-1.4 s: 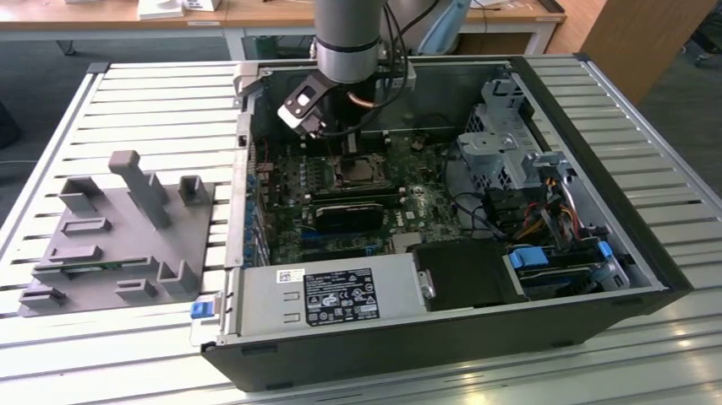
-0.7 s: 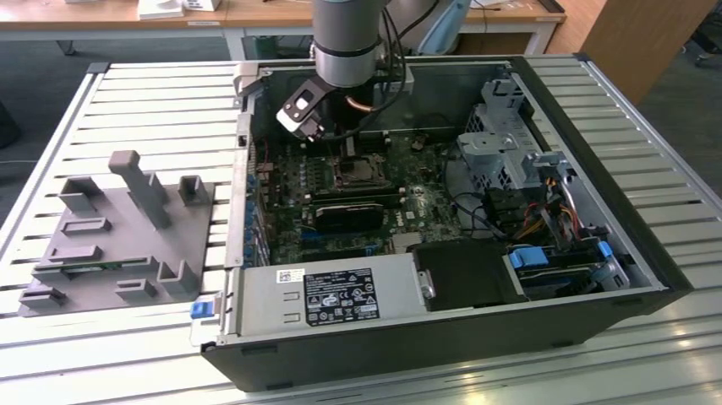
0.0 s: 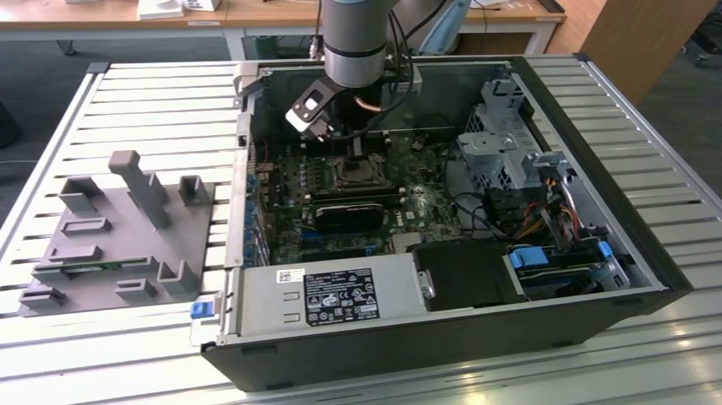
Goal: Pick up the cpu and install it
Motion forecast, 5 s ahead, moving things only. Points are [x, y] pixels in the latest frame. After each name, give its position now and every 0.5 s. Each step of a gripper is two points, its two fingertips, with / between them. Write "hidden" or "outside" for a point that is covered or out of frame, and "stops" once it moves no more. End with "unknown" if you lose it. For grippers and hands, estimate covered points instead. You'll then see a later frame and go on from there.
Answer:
gripper: [354, 178]/[354, 178] [356, 177]/[356, 177] [356, 173]/[356, 172] [359, 172]/[359, 172] [361, 172]/[361, 172] [361, 172]/[361, 172] [361, 171]/[361, 171] [361, 169]/[361, 168] [361, 165]/[361, 165] stops

